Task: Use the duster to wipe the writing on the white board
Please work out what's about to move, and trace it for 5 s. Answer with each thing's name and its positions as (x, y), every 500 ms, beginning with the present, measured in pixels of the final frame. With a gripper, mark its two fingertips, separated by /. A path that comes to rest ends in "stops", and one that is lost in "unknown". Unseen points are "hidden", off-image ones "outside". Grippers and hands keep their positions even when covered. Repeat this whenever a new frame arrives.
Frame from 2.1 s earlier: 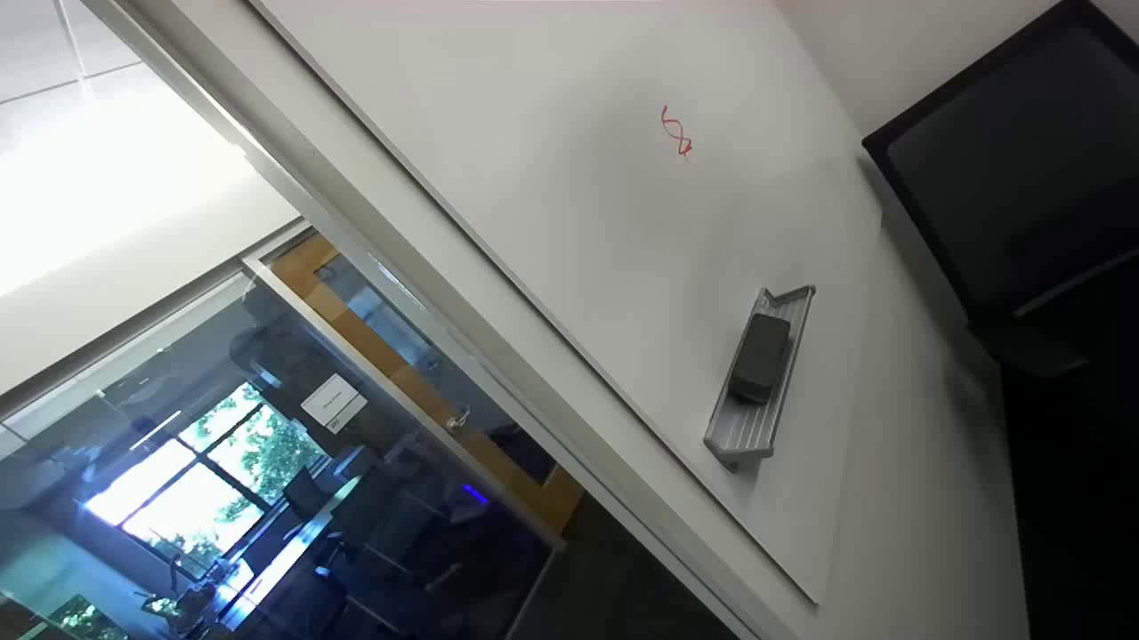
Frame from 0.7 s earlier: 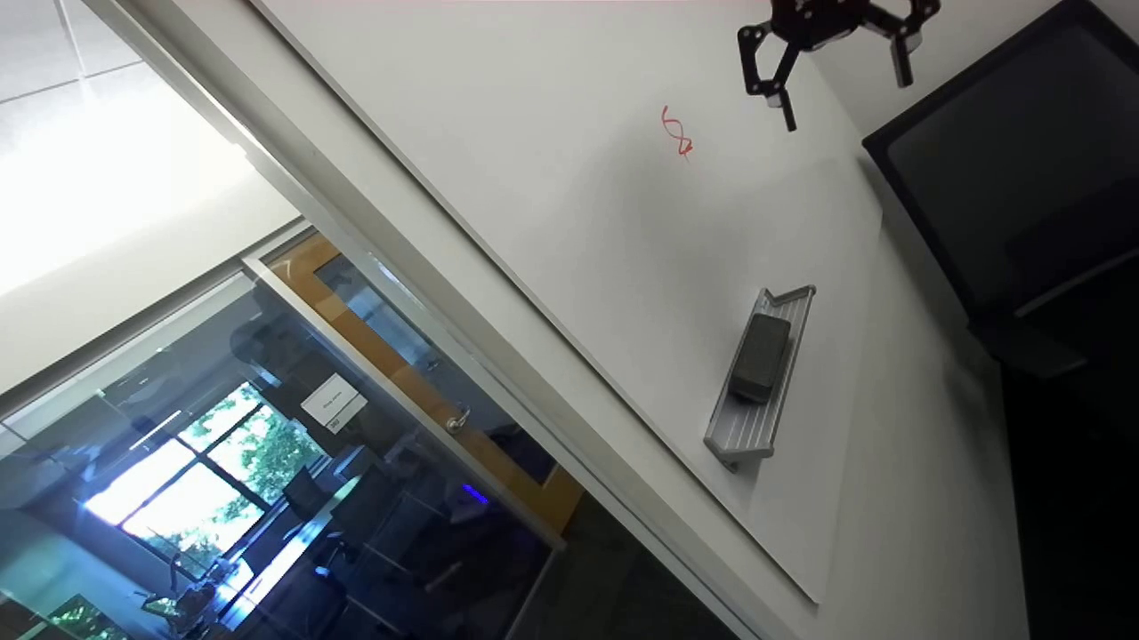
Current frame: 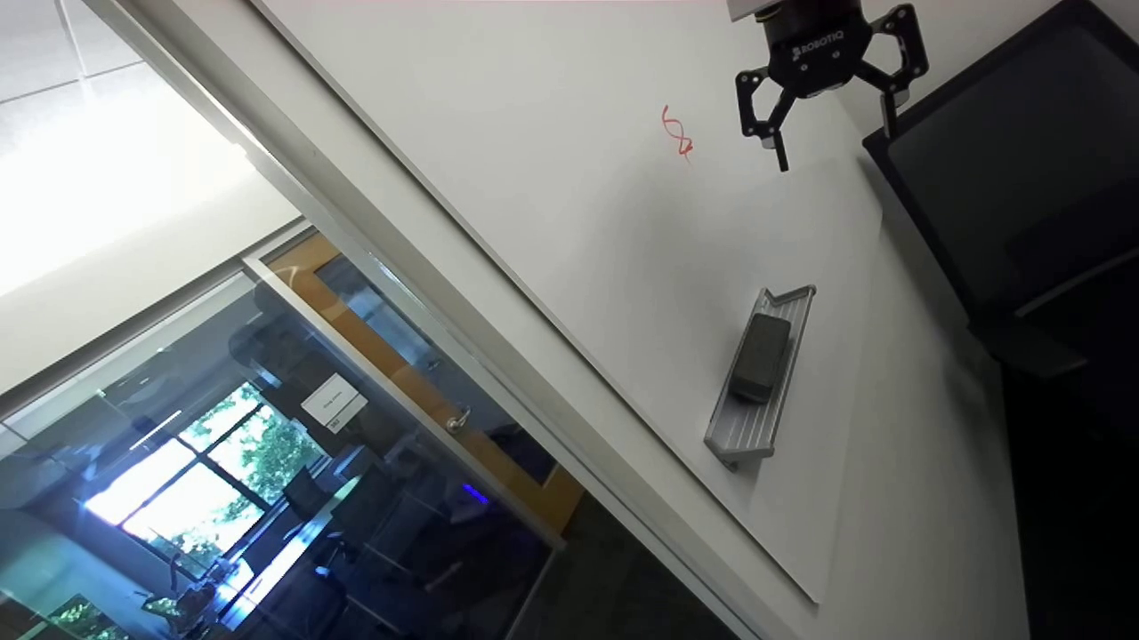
gripper: (882, 137)/(785, 167) (838, 183)/(748, 190) (831, 248)/(745, 239) (829, 289)/(750, 279) (821, 307)/(745, 297) (819, 309)/(744, 297) (817, 314)/(745, 302) (810, 336)/(741, 324) (803, 352)/(740, 341) (799, 353)/(752, 345) (793, 350)/(753, 343)

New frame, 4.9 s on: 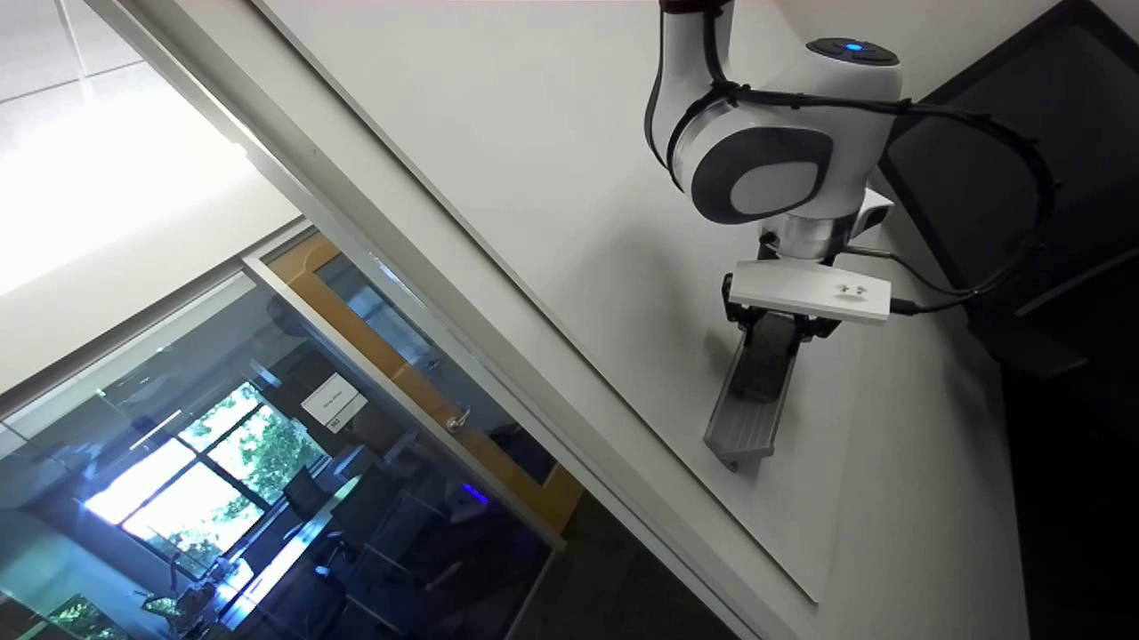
black whiteboard duster: (765, 357) (761, 345) (771, 299) (760, 247) (750, 196) (737, 146) (713, 105) (695, 86) (692, 89) (684, 88) (671, 101)
gripper: (793, 350)/(753, 344) (787, 339)/(747, 334) (796, 293)/(755, 289) (805, 198)/(764, 191) (775, 141)/(738, 124) (767, 152)/(731, 135) (729, 110)/(699, 88) (714, 99)/(688, 74) (713, 100)/(687, 76) (705, 98)/(679, 75) (689, 110)/(665, 87)

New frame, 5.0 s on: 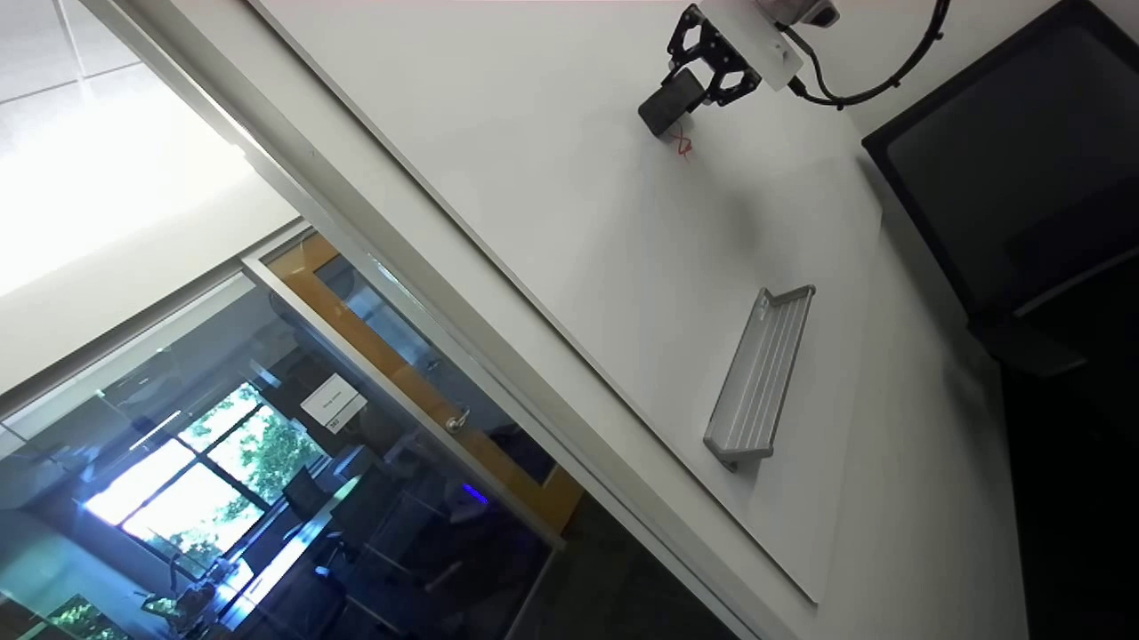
black whiteboard duster: (671, 101) (675, 111) (680, 121) (697, 144) (713, 168) (718, 176) (733, 199) (758, 250) (767, 266) (770, 288) (774, 315)
gripper: (689, 110)/(665, 87) (687, 116)/(664, 93) (696, 127)/(673, 105) (714, 151)/(690, 130) (731, 176)/(706, 156) (736, 180)/(710, 162) (757, 199)/(723, 188) (785, 247)/(746, 240) (793, 262)/(753, 255) (792, 280)/(751, 275) (799, 307)/(757, 305)

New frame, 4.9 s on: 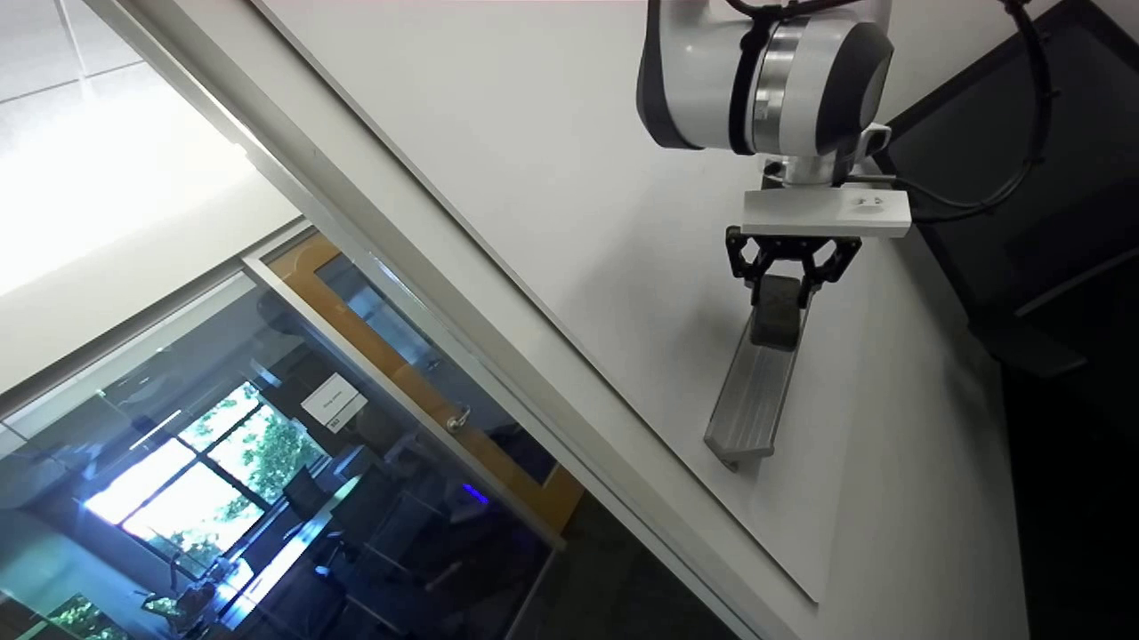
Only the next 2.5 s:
black whiteboard duster: (776, 313) (765, 330) (763, 348) stops
gripper: (801, 302)/(759, 301) (790, 323)/(749, 318) (788, 337)/(749, 333) (791, 332)/(731, 326) (813, 324)/(742, 321) (852, 285)/(774, 292)

